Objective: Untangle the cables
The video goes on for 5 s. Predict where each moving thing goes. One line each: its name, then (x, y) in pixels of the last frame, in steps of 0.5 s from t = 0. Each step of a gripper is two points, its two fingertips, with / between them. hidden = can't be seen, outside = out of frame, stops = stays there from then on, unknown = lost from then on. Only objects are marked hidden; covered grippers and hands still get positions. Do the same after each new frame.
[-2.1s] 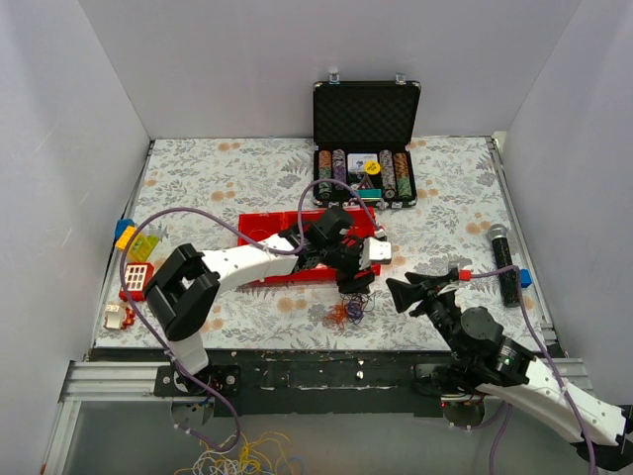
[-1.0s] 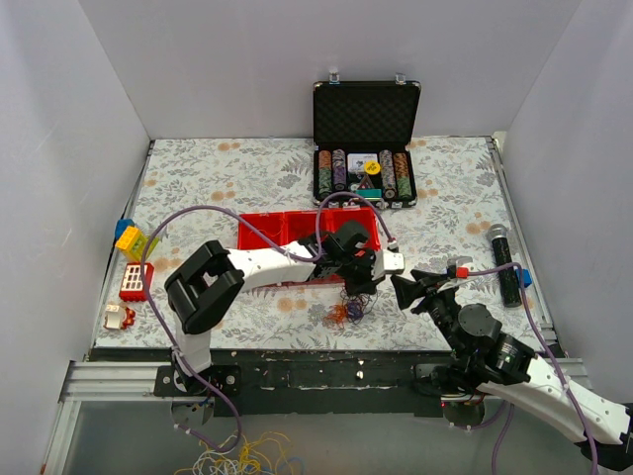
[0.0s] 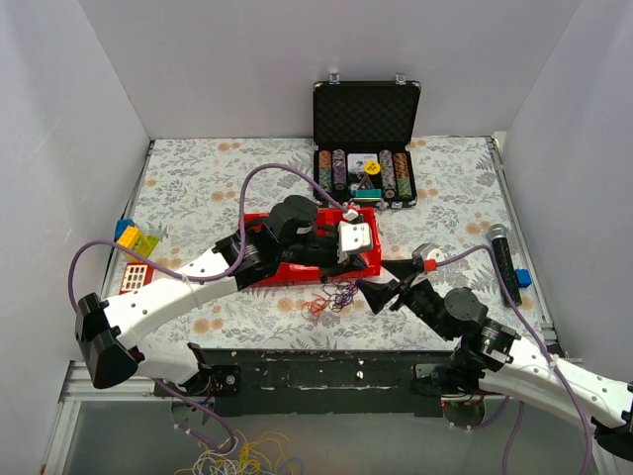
purple cable: (341, 294) (347, 293) (354, 292) (359, 276) (367, 254) (375, 232) (382, 217) (387, 210) (382, 219) (354, 186) (364, 222)
black cable: (338, 294) (344, 296) (349, 299) (348, 306) (347, 312) (346, 317) stops
orange cable: (315, 306) (327, 305) (338, 305) (346, 304) (350, 302) (355, 299) stops
robot's left gripper: (367, 267)/(367, 269) (364, 270)/(364, 272) (373, 243)/(374, 246) (389, 187)/(389, 191) (381, 106)/(383, 111) (388, 139)/(390, 143) (390, 144)/(392, 148) (393, 154)/(394, 158) (383, 120)/(385, 124) (369, 69)/(372, 72) (376, 99)/(379, 102)
robot's right gripper: (356, 280)/(379, 262) (343, 282)/(361, 263) (343, 289)/(348, 284) (348, 312)/(356, 304) (349, 313)/(358, 306) (353, 311)/(363, 302) (364, 269)/(388, 251) (343, 262)/(363, 245) (355, 289)/(363, 284) (356, 304)/(368, 297) (357, 300)/(368, 293)

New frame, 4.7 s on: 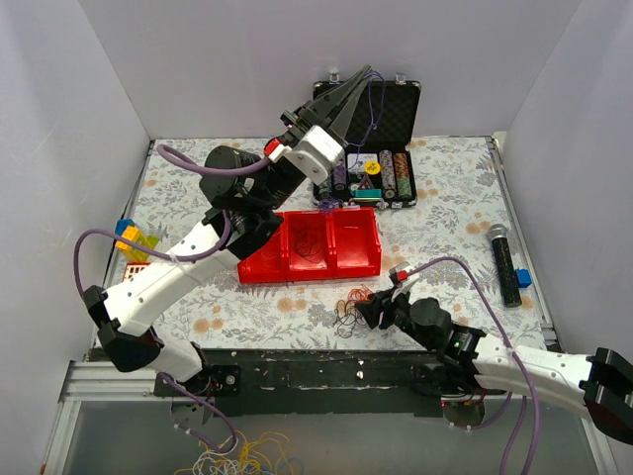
purple cable: (345, 174) (374, 245) (352, 208) (356, 228) (353, 240) (350, 244) stops
robot's left gripper: (370, 66)/(374, 69) (371, 118)/(374, 120) (371, 121)/(373, 123) (371, 155)/(373, 157) (370, 191)/(371, 193) (349, 223)/(351, 225) (349, 202)/(364, 231) (346, 248)/(349, 286) (345, 288)/(343, 311) (345, 320)/(342, 332) (345, 316)/(345, 318)
robot's right gripper: (355, 303)/(367, 295) (359, 299)/(370, 292) (365, 297)/(376, 291) (366, 297)/(377, 291) (369, 297)/(381, 291) (371, 297)/(382, 292) (371, 294)/(383, 289) stops

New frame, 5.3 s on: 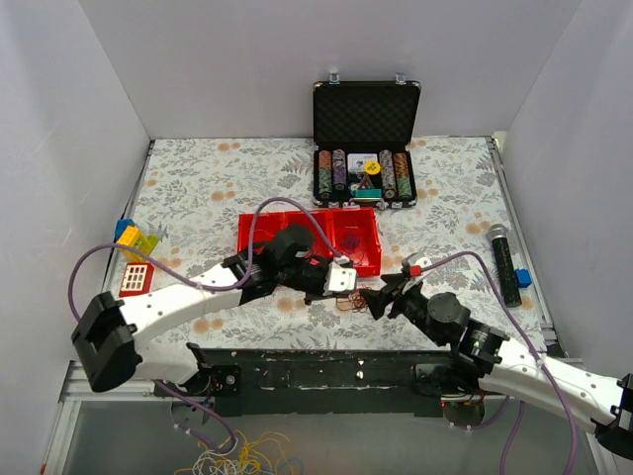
black cable: (347, 301) (347, 301) (350, 264) (339, 250) (327, 250) (323, 252) stops
robot's left gripper: (348, 296)/(348, 298) (342, 286)/(342, 289) (351, 241)/(351, 244) (339, 192)/(341, 195) (317, 180)/(319, 182) (310, 208)/(311, 210) (306, 225)/(309, 231) (312, 214)/(326, 249) (337, 267)/(336, 306) (353, 277)/(351, 309) (359, 285)/(359, 289)
robot's right gripper: (360, 290)/(380, 276) (340, 278)/(356, 261) (340, 292)/(347, 284) (350, 293)/(361, 284) (358, 288)/(372, 279) (365, 285)/(379, 277) (368, 286)/(383, 279) (368, 289)/(384, 283) (361, 291)/(361, 291) (362, 284)/(362, 284) (360, 283)/(360, 283)

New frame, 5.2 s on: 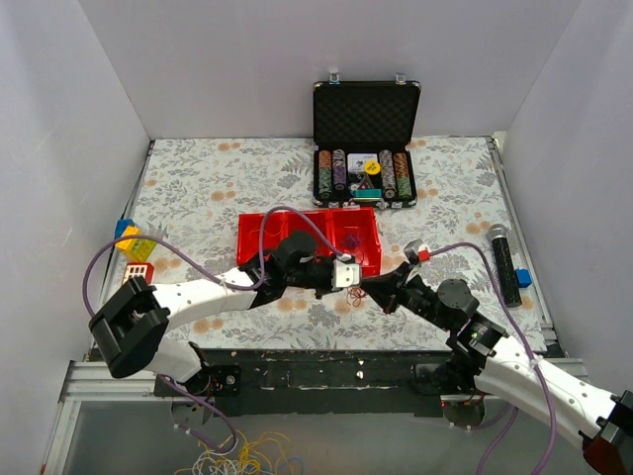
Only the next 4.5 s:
orange cable: (355, 294) (342, 269) (337, 273) (344, 262) (334, 252) (287, 213) (282, 237) (277, 244) (274, 244) (274, 250)
robot's left gripper: (356, 283)/(356, 285) (336, 260)/(337, 263) (332, 264)/(332, 267) (335, 260)/(335, 265) (327, 231)/(328, 234) (277, 179)/(279, 181) (257, 203)/(260, 205) (258, 221)/(260, 223) (244, 213)/(246, 214) (244, 216)/(266, 228)
robot's right gripper: (359, 281)/(359, 281) (355, 285)/(364, 276) (343, 276)/(352, 259) (347, 267)/(347, 267) (358, 289)/(358, 289) (358, 297)/(361, 294) (361, 299)/(364, 296) (364, 299)/(368, 296) stops

